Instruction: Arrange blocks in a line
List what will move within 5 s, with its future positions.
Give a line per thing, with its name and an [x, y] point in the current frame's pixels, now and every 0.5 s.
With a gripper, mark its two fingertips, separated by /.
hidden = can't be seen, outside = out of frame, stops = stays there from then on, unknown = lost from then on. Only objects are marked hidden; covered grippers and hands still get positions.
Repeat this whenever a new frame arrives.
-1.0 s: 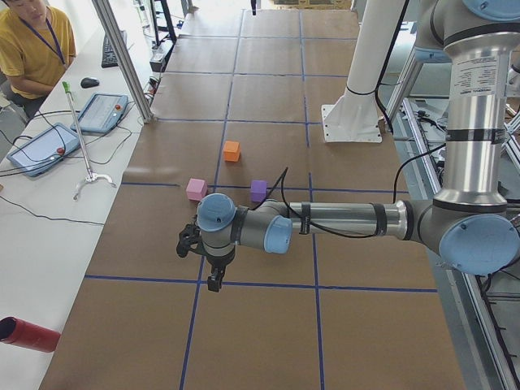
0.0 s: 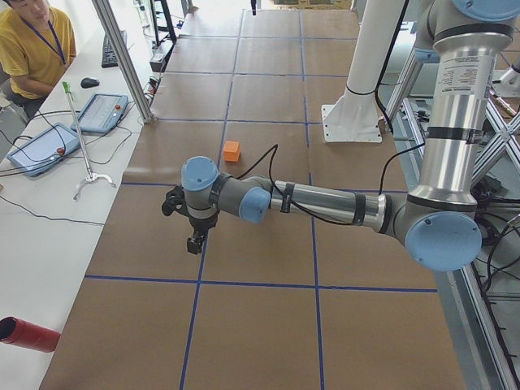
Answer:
orange block: [232, 151] [232, 151] [232, 151] [232, 151] [232, 151] [230, 150] [228, 159] [225, 180] [223, 187] [224, 189] [226, 191]
left gripper: [193, 253]/[201, 241] [202, 200]/[204, 191] [212, 164]/[210, 157] [222, 161]/[221, 153] [232, 158]/[233, 148] [232, 157]/[232, 147] [230, 167]/[229, 156] [228, 188]/[227, 176] [226, 196]/[225, 184] [223, 195]/[224, 183] [216, 211]/[218, 198]

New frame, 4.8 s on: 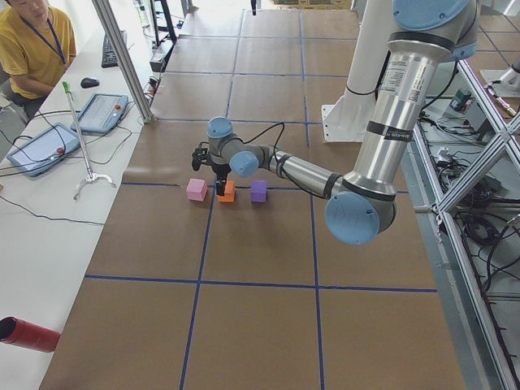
left gripper: [220, 195]/[222, 183] [209, 233]/[213, 219] [198, 271]/[204, 256] [196, 288]/[202, 272] [200, 287]/[206, 271] [203, 288]/[208, 273] [206, 290]/[210, 275] stops

